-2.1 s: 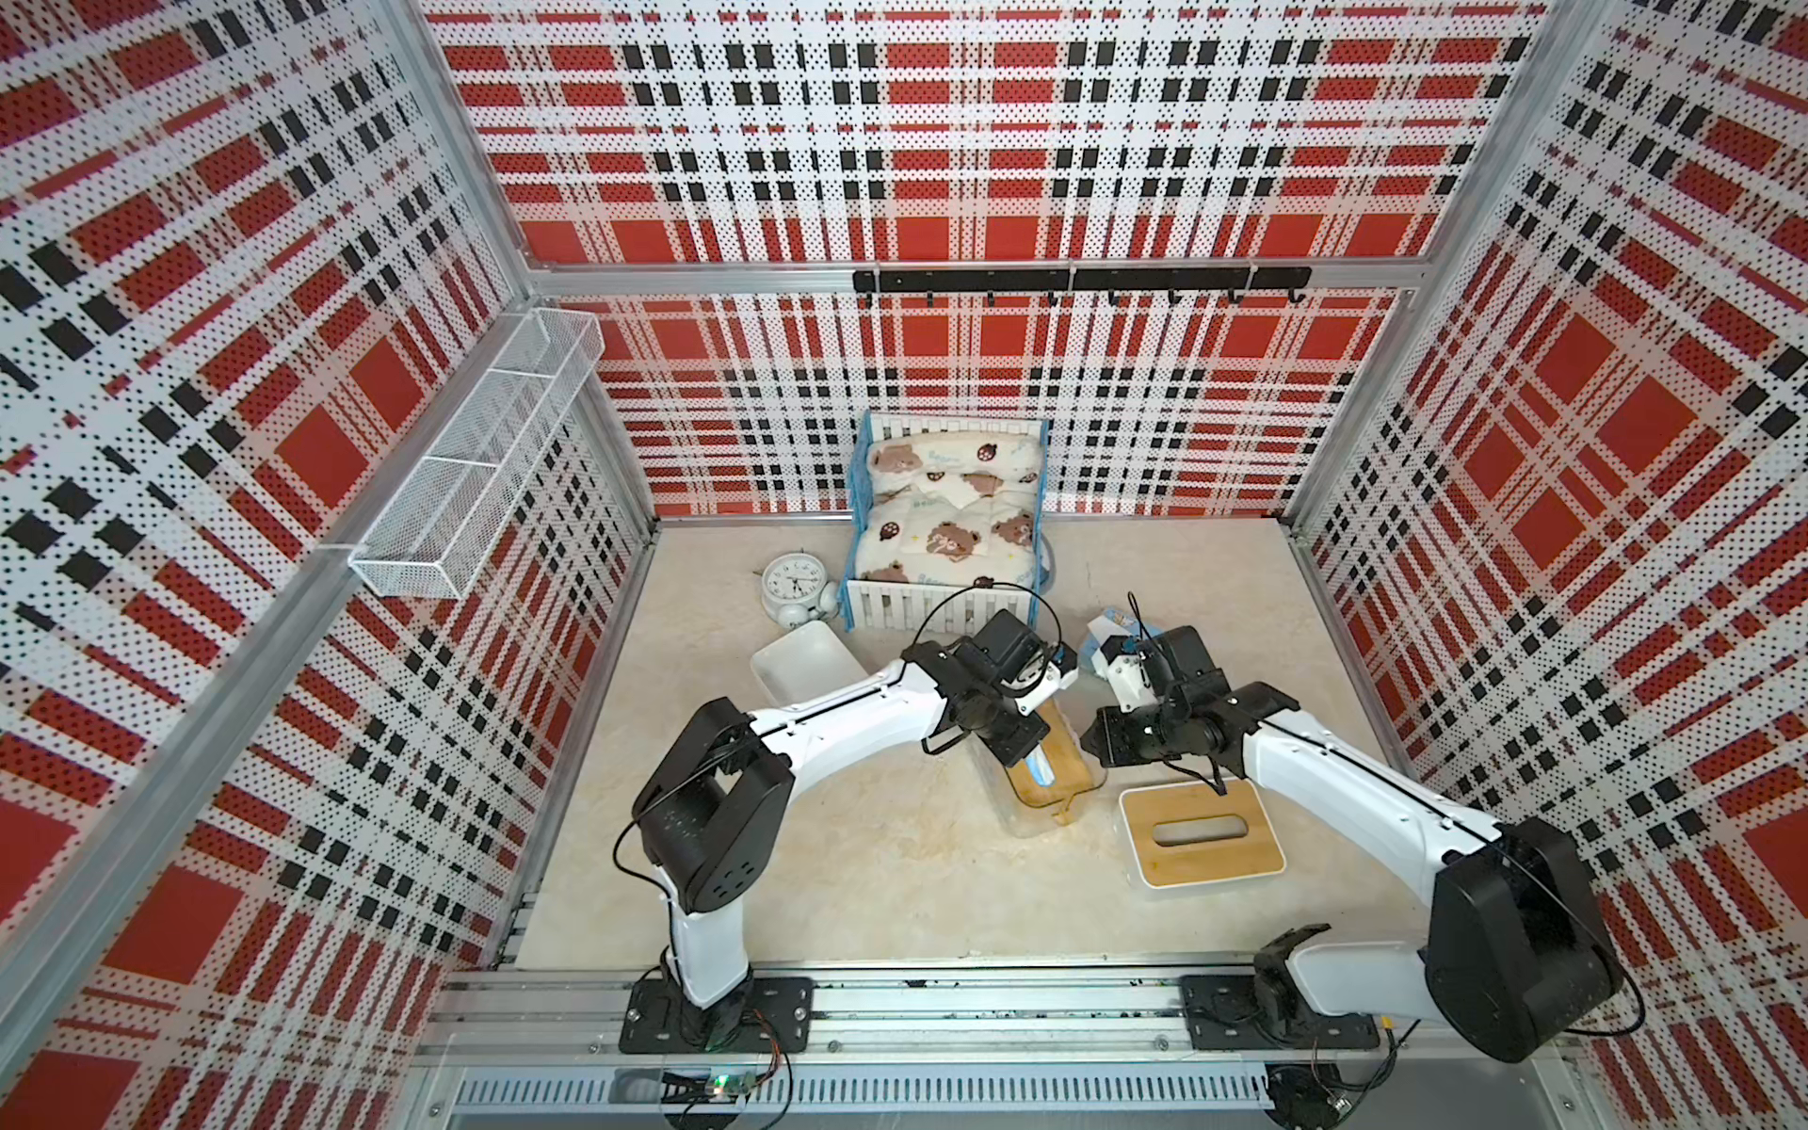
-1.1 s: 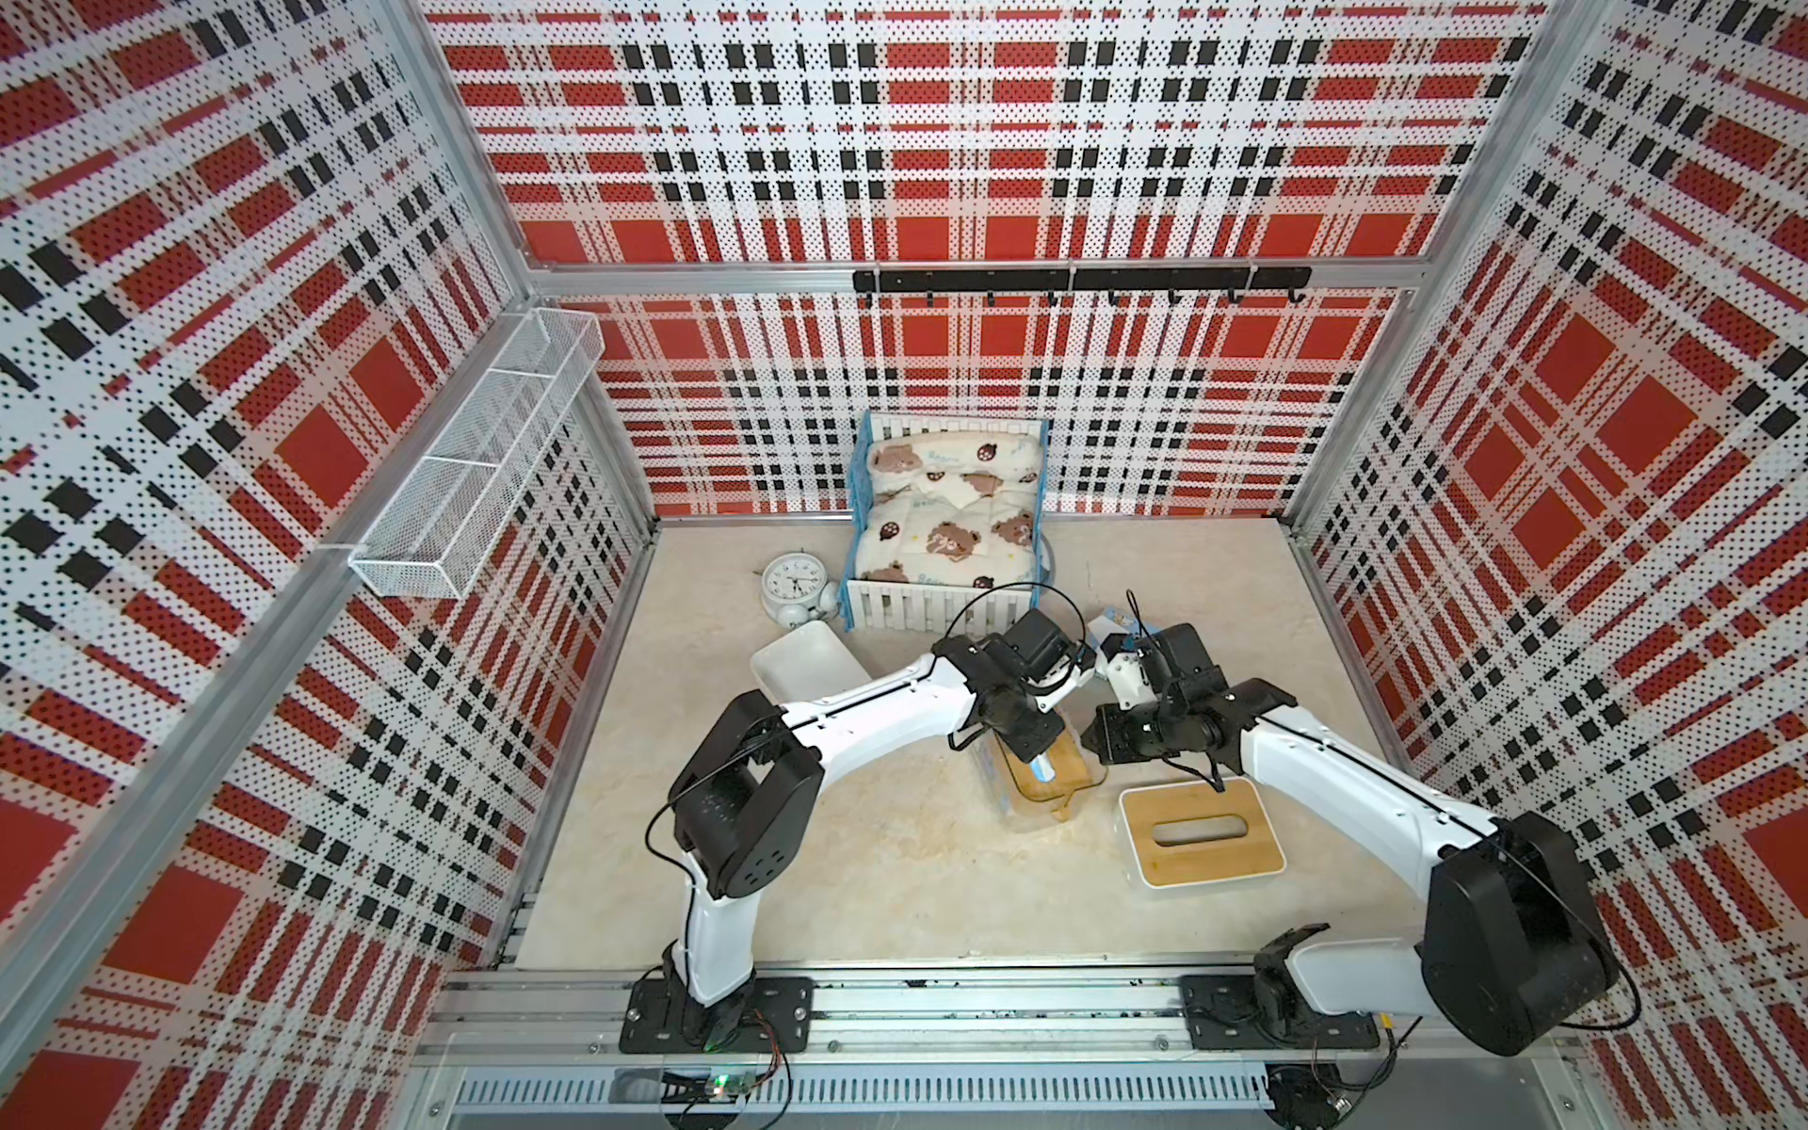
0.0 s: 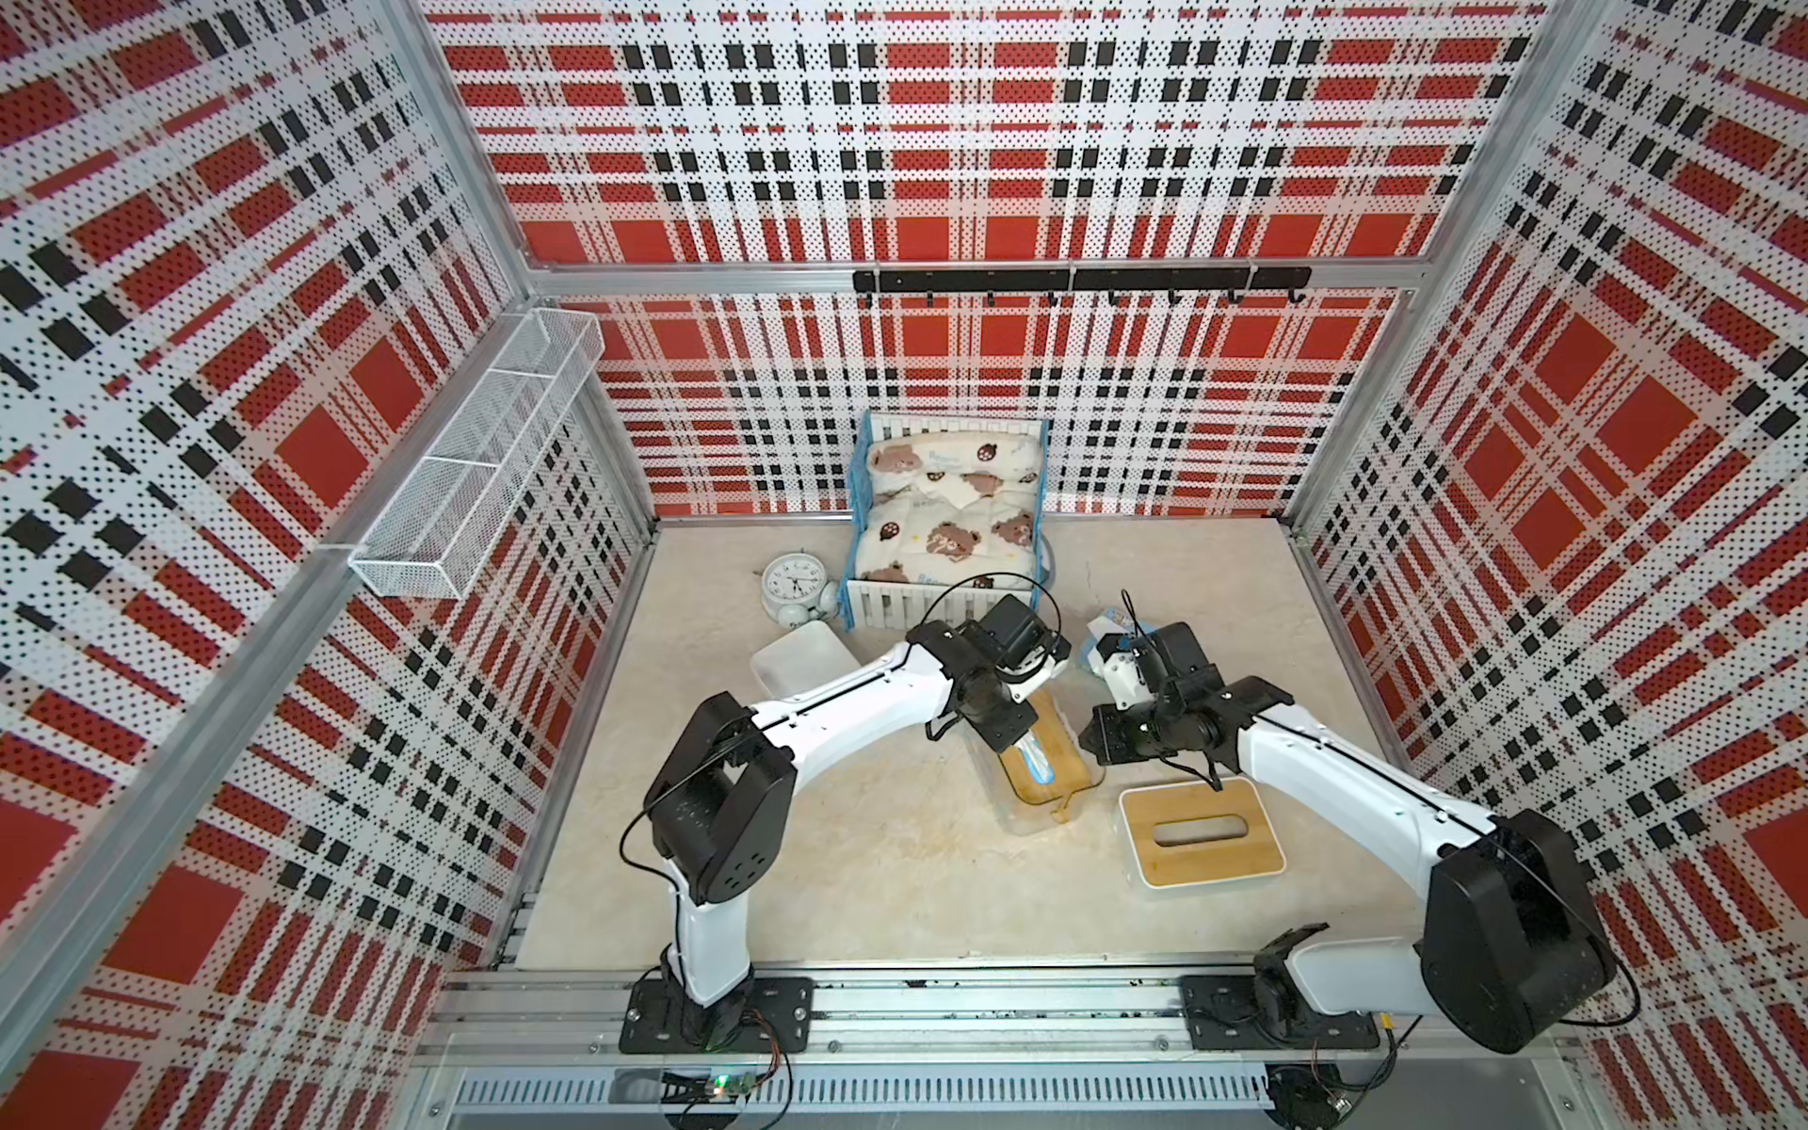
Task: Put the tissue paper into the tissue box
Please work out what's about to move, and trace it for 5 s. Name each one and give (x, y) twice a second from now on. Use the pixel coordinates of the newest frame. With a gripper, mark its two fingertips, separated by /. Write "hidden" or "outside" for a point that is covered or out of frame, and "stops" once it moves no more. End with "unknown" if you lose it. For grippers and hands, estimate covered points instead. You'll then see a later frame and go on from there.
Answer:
clear tissue box with wooden lid: (1040, 766) (1044, 763) (1036, 763) (998, 758) (971, 759) stops
robot's left gripper: (1002, 716)/(1012, 727) (1012, 706)/(1032, 726) (1016, 710)/(1035, 728) (986, 695)/(1013, 713) (955, 716)/(986, 730) (955, 728)/(975, 738) (964, 727)/(965, 728) (958, 717)/(960, 718) (942, 701)/(962, 709) (957, 707)/(986, 727) (945, 703)/(973, 722)
robot's right gripper: (1085, 740)/(1090, 739) (1087, 739)/(1093, 738) (1080, 739)/(1088, 739) (1040, 752)/(1056, 755) (990, 760)/(1007, 761) (1000, 753)/(1019, 754) (1005, 738)/(1022, 740) stops

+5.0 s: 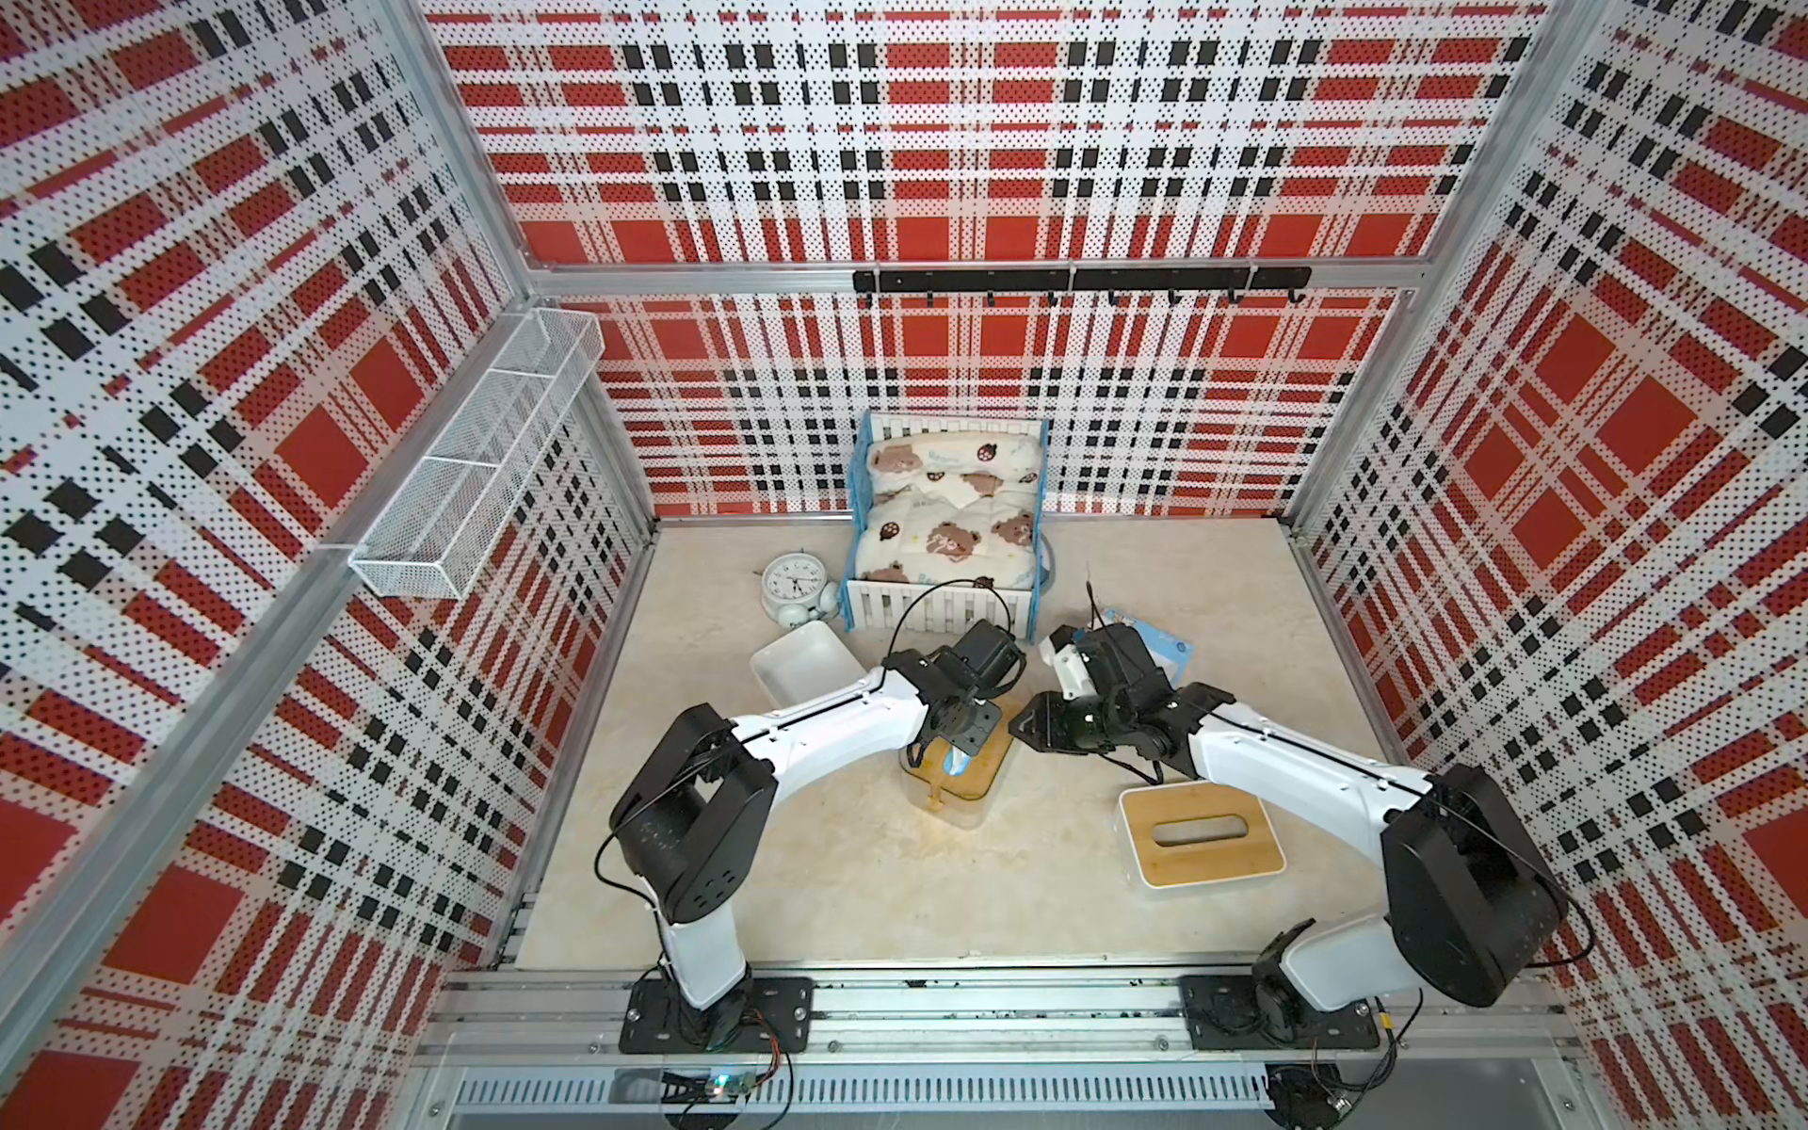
robot's left gripper: (945, 703)/(973, 722) (936, 684)/(967, 699) (934, 698)/(975, 718) (923, 702)/(958, 719) (921, 704)/(949, 717) (910, 702)/(938, 716) (923, 683)/(957, 705) (932, 692)/(964, 716) (935, 674)/(971, 692) (910, 660)/(950, 674) (869, 635)/(914, 644)
robot's right gripper: (1012, 728)/(1028, 730) (1013, 728)/(1029, 730) (1015, 731)/(1032, 733) (1009, 723)/(1030, 726) (1001, 712)/(1022, 716) (1005, 708)/(1025, 712) (1006, 709)/(1026, 712) (1005, 709)/(1025, 713) (1005, 709)/(1025, 712) (1022, 703)/(1048, 703) (1008, 674)/(1035, 665)

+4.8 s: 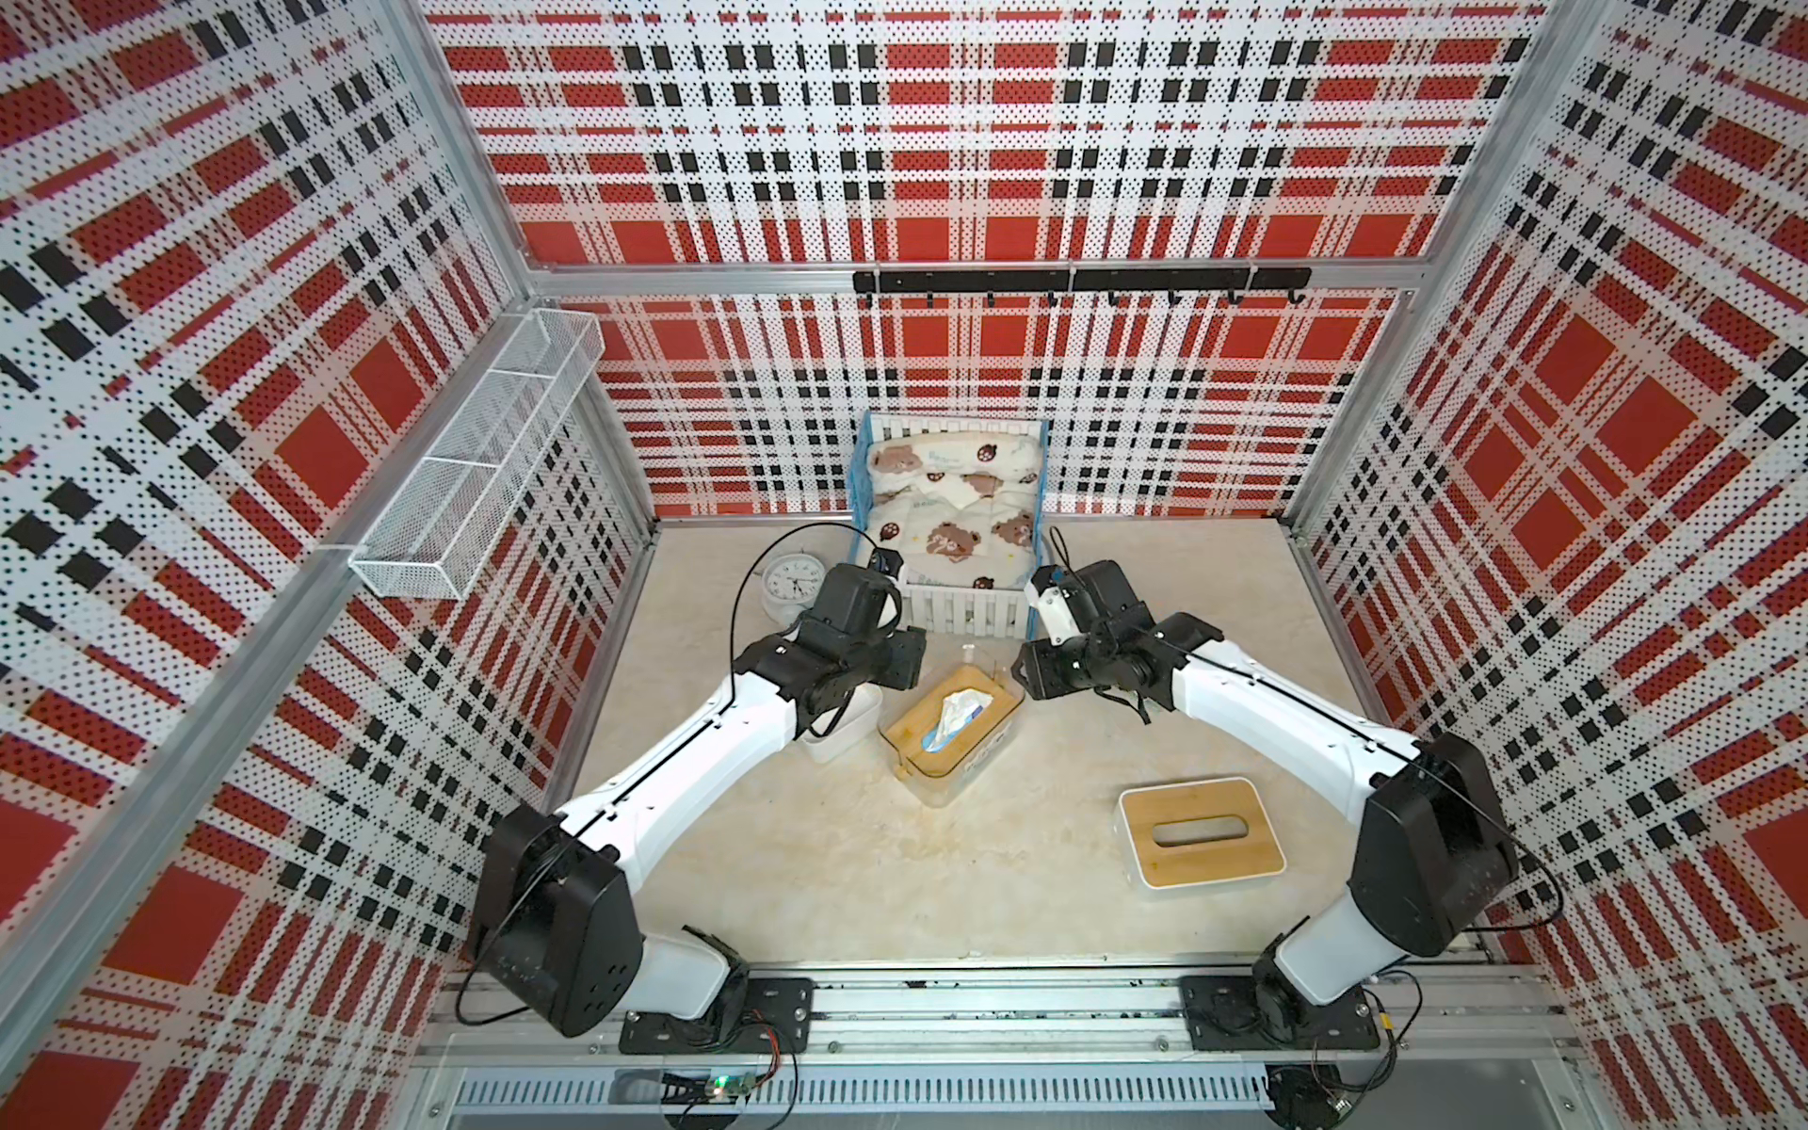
clear tissue box with wooden lid: (952, 732) (952, 732) (959, 705) (974, 676) (1015, 666) (1065, 664) (1096, 654) (1084, 641) (1047, 641) stops
blue tissue paper pack: hidden (1133, 667) (1133, 667) (1135, 669) (1145, 670) (1171, 664) (1195, 657) stops
robot's left gripper: (878, 636)/(923, 645) (868, 639)/(913, 648) (868, 644)/(914, 653) (866, 648)/(913, 657) (867, 647)/(913, 657) (869, 648)/(915, 657) (873, 649)/(919, 659) (876, 652)/(922, 662) (876, 652)/(922, 662) (839, 647)/(888, 652) (826, 699)/(872, 697)
robot's right gripper: (1014, 672)/(1042, 665) (1006, 674)/(1023, 668) (1018, 668)/(1023, 666) (1044, 645)/(1050, 644) (1079, 650)/(1085, 650) (1136, 657)/(1142, 657) (1167, 638)/(1173, 639) (1158, 641)/(1164, 642) (1109, 632)/(1115, 632) (1083, 617)/(1121, 620) (1073, 622)/(1115, 623)

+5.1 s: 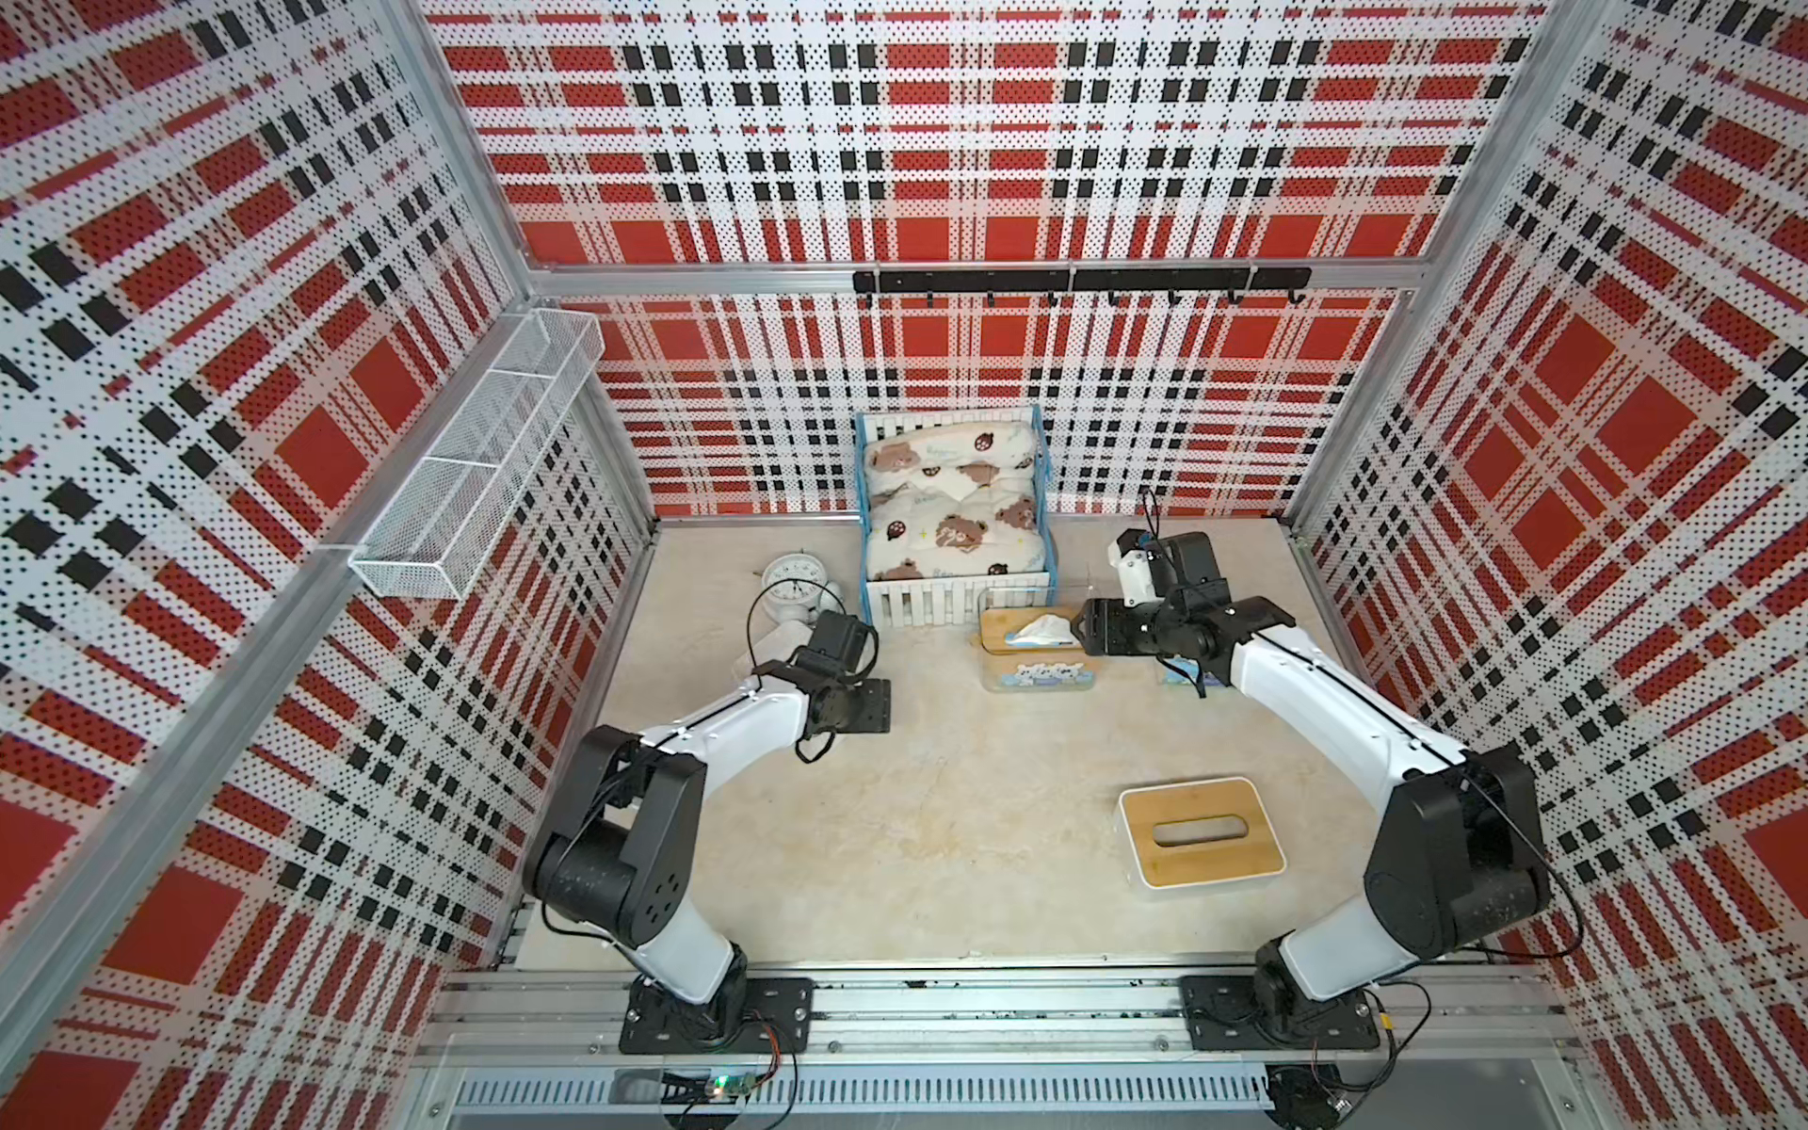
white tissue box: (805, 698) (927, 751) (944, 754) stops
blue tissue paper pack: (1203, 653) (1203, 653) (1203, 653) (1195, 656) (1187, 660) (1182, 660) (1178, 658) (1150, 630) (1122, 602) (1014, 683) (949, 735)
robot's left gripper: (841, 710)/(887, 710) (988, 726)/(1033, 734) (991, 683)/(1035, 691) (971, 678)/(1015, 687) (975, 682)/(1018, 692) (976, 685)/(1018, 696) (970, 683)/(1013, 693) (910, 629)/(956, 632) (823, 594)/(876, 590) (776, 589)/(832, 583) (784, 596)/(839, 590)
robot's right gripper: (1073, 626)/(1115, 626) (1097, 657)/(1145, 658) (1206, 614)/(1252, 632) (1234, 610)/(1273, 632) (1213, 650)/(1237, 668) (1214, 646)/(1230, 658) (1219, 648)/(1222, 650) (1240, 622)/(1243, 625) (1169, 580)/(1172, 582) (1009, 684)/(1012, 686) (992, 711)/(995, 713)

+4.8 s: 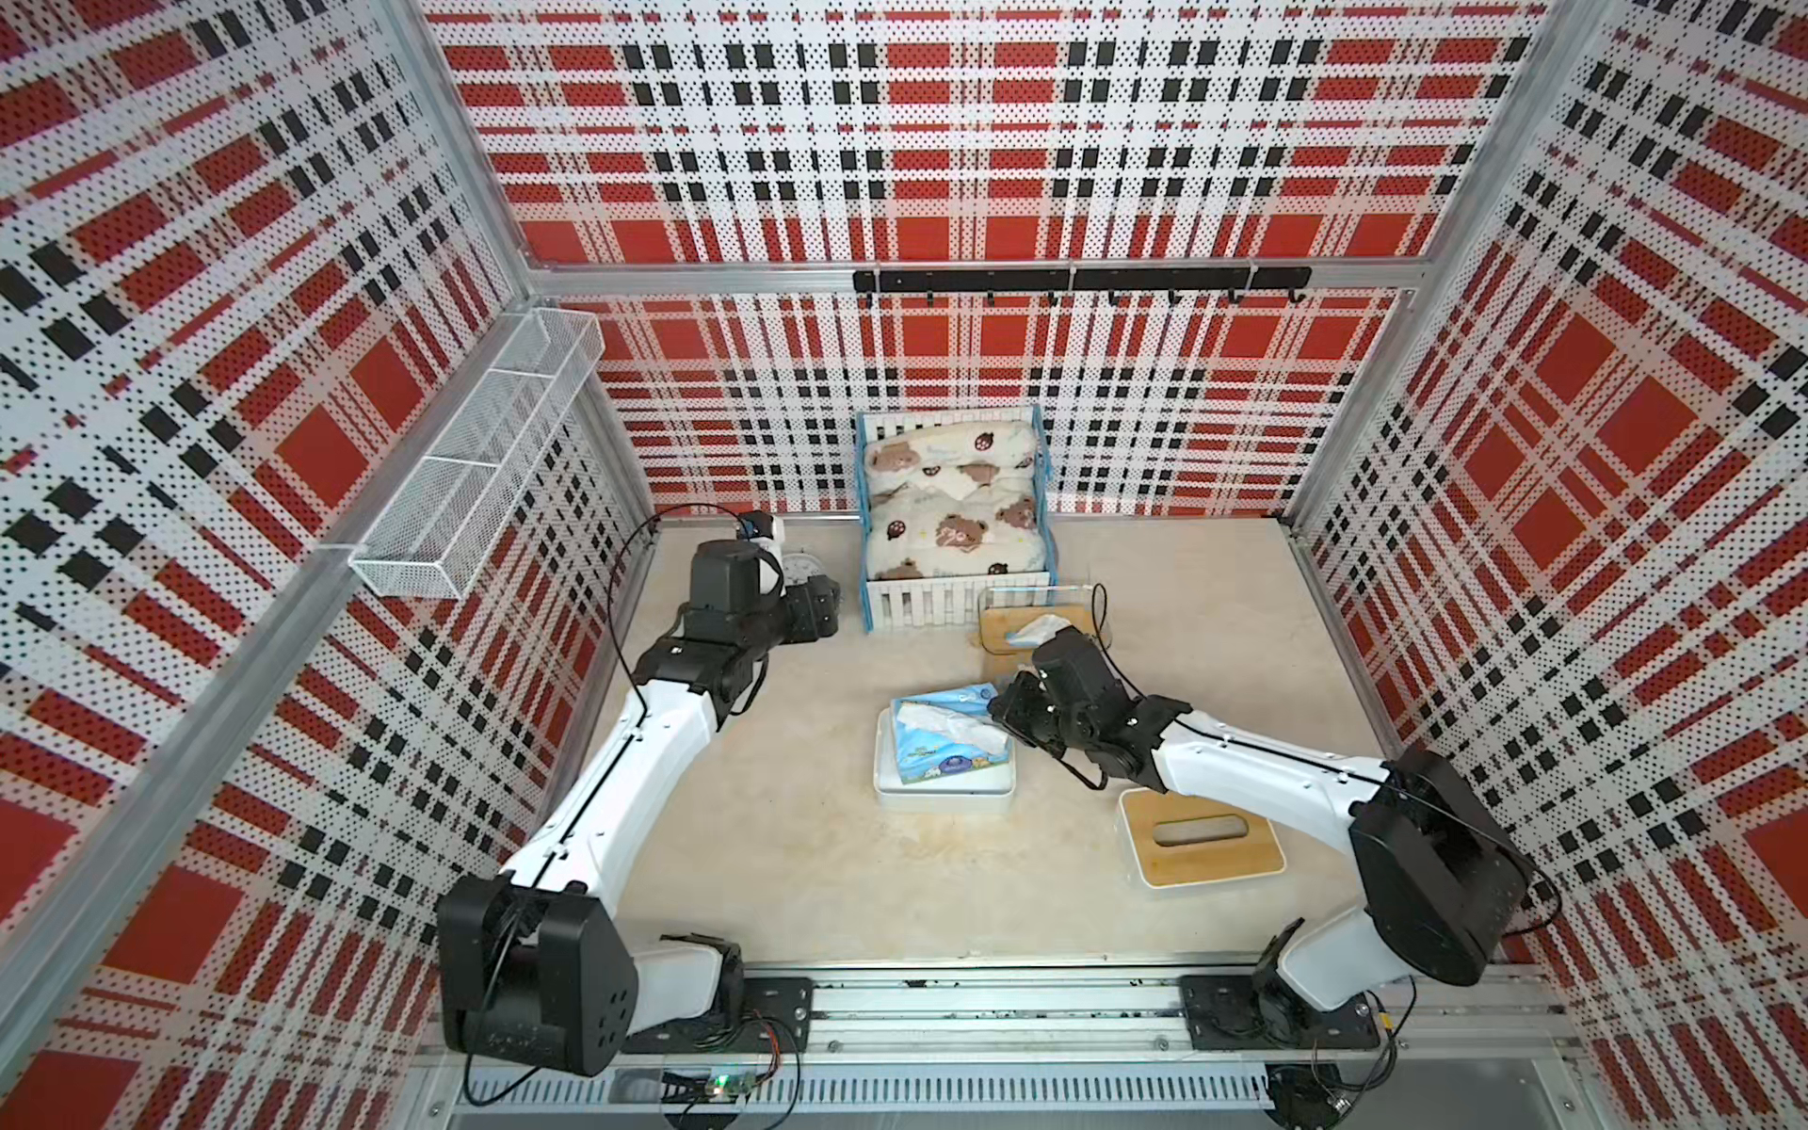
slotted wooden lid with white rim: (1201, 831) (1201, 831) (1201, 831) (1201, 831) (1201, 831) (1201, 831) (1201, 831) (1165, 815) (1105, 790) (1046, 765) (987, 771)
robot's left gripper: (781, 595)/(836, 589) (787, 597)/(841, 591) (790, 596)/(844, 591) (803, 600)/(857, 597) (950, 642)/(1009, 664) (1089, 731)/(1137, 782) (1148, 767)/(1182, 826) (1161, 786)/(1182, 834) (1128, 786)/(1141, 821) (1028, 721)/(1041, 758) (955, 719)/(962, 757)
robot's right gripper: (991, 705)/(995, 707) (986, 715)/(989, 717) (993, 729)/(996, 732) (997, 714)/(1015, 724) (1055, 620)/(1111, 641) (1163, 582)/(1222, 606) (1173, 590)/(1232, 611) (1170, 592)/(1228, 611) (1169, 594)/(1226, 613) (1145, 586)/(1193, 602) (1137, 599)/(1183, 614)

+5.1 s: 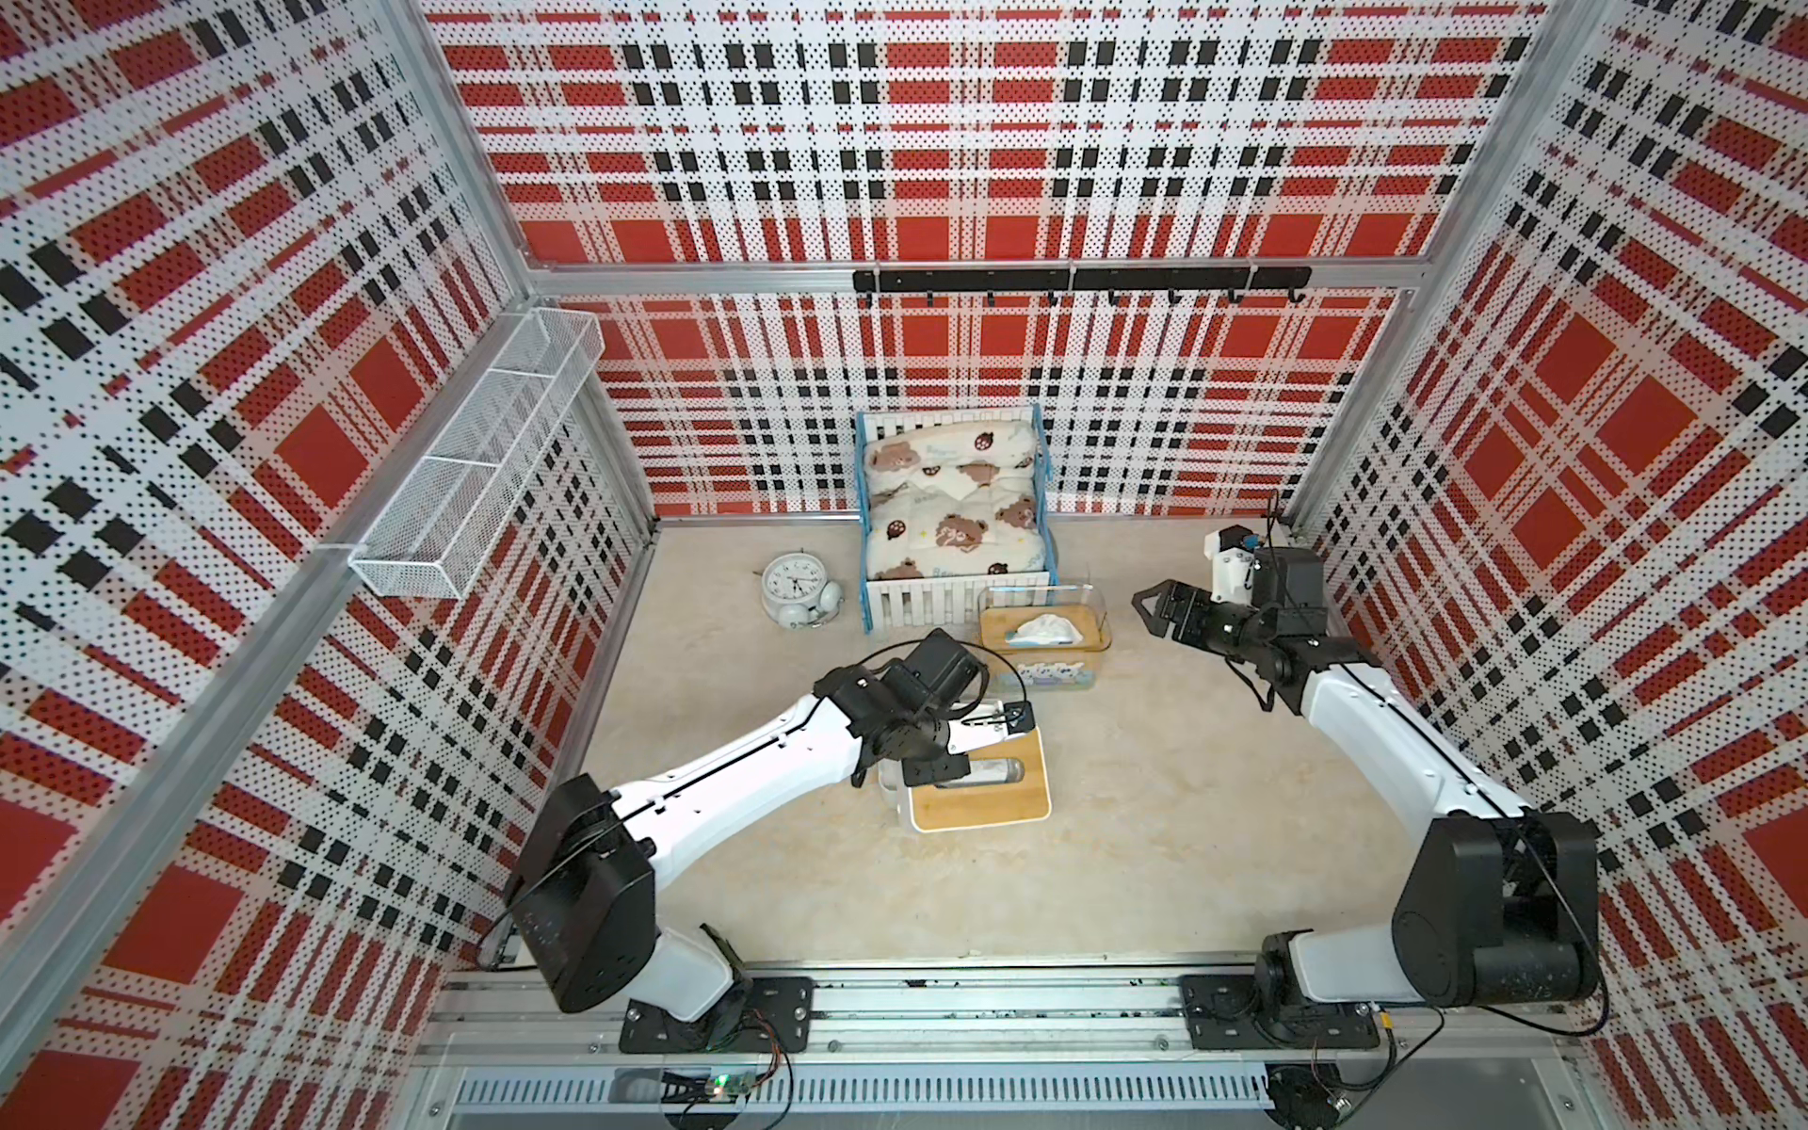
slotted wooden lid with white rim: (975, 774) (958, 768) (960, 766) (956, 761) (949, 754) (945, 742) (941, 732) (935, 729) (937, 730) stops
robot's left gripper: (951, 724)/(957, 763) (933, 712)/(937, 752) (937, 708)/(940, 748) (937, 712)/(939, 751) (923, 700)/(928, 739) (919, 690)/(925, 729) (913, 679)/(920, 717) (911, 681)/(917, 718) (914, 684)/(919, 720) (924, 692)/(928, 728) (927, 695)/(930, 729)

